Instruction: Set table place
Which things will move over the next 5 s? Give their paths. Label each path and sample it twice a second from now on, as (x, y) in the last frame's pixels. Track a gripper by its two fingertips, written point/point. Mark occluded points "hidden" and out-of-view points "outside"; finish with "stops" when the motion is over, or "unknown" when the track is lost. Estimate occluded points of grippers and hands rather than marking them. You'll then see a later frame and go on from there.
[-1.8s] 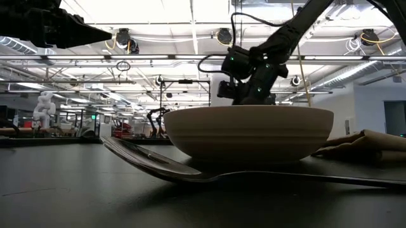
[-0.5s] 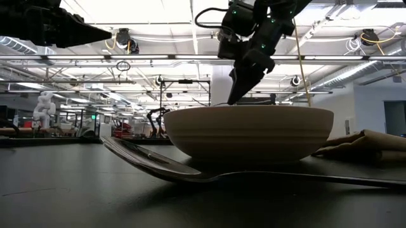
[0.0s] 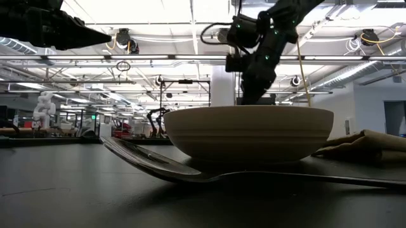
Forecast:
fork with blue-gray handle: hidden hidden hidden (213, 84) (191, 67) (169, 50) (210, 60) (257, 56) (288, 61) (304, 71) (290, 75)
right gripper: (240, 115)/(243, 115) (229, 112)/(231, 111) (218, 100)/(220, 100) (202, 84)/(205, 85) (180, 67)/(183, 69) (157, 51)/(161, 53) (200, 59)/(204, 61) (244, 56)/(249, 58) (273, 64)/(279, 65) (290, 74)/(296, 75) (276, 77)/(281, 79)

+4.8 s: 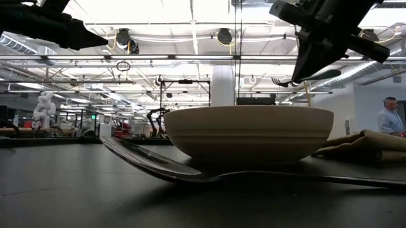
fork with blue-gray handle: (306, 79) (264, 69) (222, 59) (177, 42) (153, 55) (158, 65) (176, 80) (190, 95) (215, 103) hidden hidden
right gripper: (292, 80)/(298, 82) (252, 72)/(257, 74) (210, 62)/(215, 65) (166, 46)/(170, 49) (145, 58)/(150, 62) (152, 66)/(155, 69) (171, 81)/(174, 83) (183, 95)/(187, 96) (208, 104)/(212, 104) (227, 124)/(231, 125) (238, 138)/(242, 139)

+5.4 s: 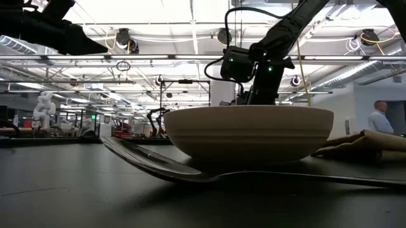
left gripper: (108, 49)/(107, 51) (108, 50)/(107, 52) (108, 51)/(107, 53) (108, 52)/(107, 54) (108, 52)/(107, 54) (112, 49)/(110, 51) (111, 53)/(110, 54) (111, 55)/(110, 57) (113, 51)/(112, 53) (136, 60)/(134, 62) (182, 72)/(180, 73)
right gripper: (244, 145)/(248, 146) (241, 141)/(247, 142) (235, 129)/(243, 130) (241, 72)/(244, 74) (265, 52)/(266, 54) (282, 46)/(283, 49) (290, 48)/(291, 51) (297, 51)/(298, 54) (297, 47)/(298, 50) (297, 41)/(298, 44) (297, 39)/(298, 42)

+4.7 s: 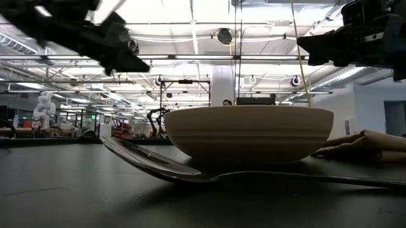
left gripper: (150, 68)/(148, 70) (204, 74)/(202, 76) (221, 83)/(219, 85) (221, 88)/(219, 89) (223, 94)/(221, 95) (226, 103)/(224, 104) (230, 114)/(228, 114) (233, 105)/(231, 106) (237, 92)/(234, 93) (240, 79)/(237, 80) (211, 56)/(208, 57)
right gripper: (297, 39)/(298, 42) (297, 39)/(298, 42) (297, 39)/(298, 42) (297, 39)/(298, 42) (295, 39)/(296, 42) (295, 40)/(295, 43) (294, 41)/(295, 44) (294, 41)/(295, 44) (294, 41)/(295, 44) (294, 41)/(295, 44) (293, 48)/(293, 51)

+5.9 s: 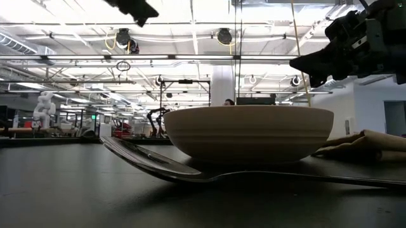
left gripper: (158, 14)/(156, 16) (150, 36)/(148, 38) (141, 59)/(139, 61) (134, 60)/(132, 62) (127, 41)/(126, 43) (119, 54)/(118, 55) (114, 53)/(113, 55) (111, 55)/(111, 57) (106, 60)/(103, 54) (104, 62)/(98, 52) (101, 63)/(97, 53)
right gripper: (289, 61)/(290, 65) (289, 61)/(290, 64) (289, 61)/(289, 64) (289, 61)/(289, 64) (289, 60)/(289, 63) (289, 58)/(289, 61) (288, 57)/(289, 60) (276, 50)/(277, 54) (271, 44)/(276, 54) (278, 72)/(288, 84) (287, 112)/(299, 122)

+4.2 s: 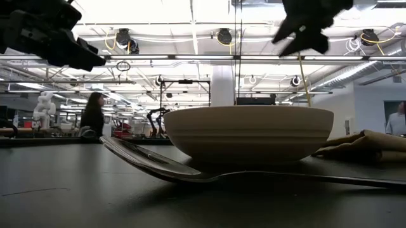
cream ceramic bowl: (249, 133) (249, 133) (249, 133) (249, 133) (249, 133) (249, 133) (250, 134) (249, 133) (240, 131) (231, 119) (220, 106)
left gripper: (105, 62)/(98, 51) (104, 61)/(98, 52) (99, 64)/(97, 54) (98, 67)/(96, 56) (97, 67)/(96, 56) (96, 68)/(96, 56) (95, 69)/(96, 58) (93, 77)/(95, 64) (92, 84)/(95, 70) stops
right gripper: (273, 42)/(280, 56) (282, 91)/(293, 103) (290, 123)/(302, 133) (287, 125)/(299, 136) (289, 130)/(301, 142) (288, 134)/(303, 146) (288, 132)/(304, 141) (285, 131)/(300, 139) (278, 132)/(290, 140) (268, 125)/(278, 132) (256, 115)/(265, 122)

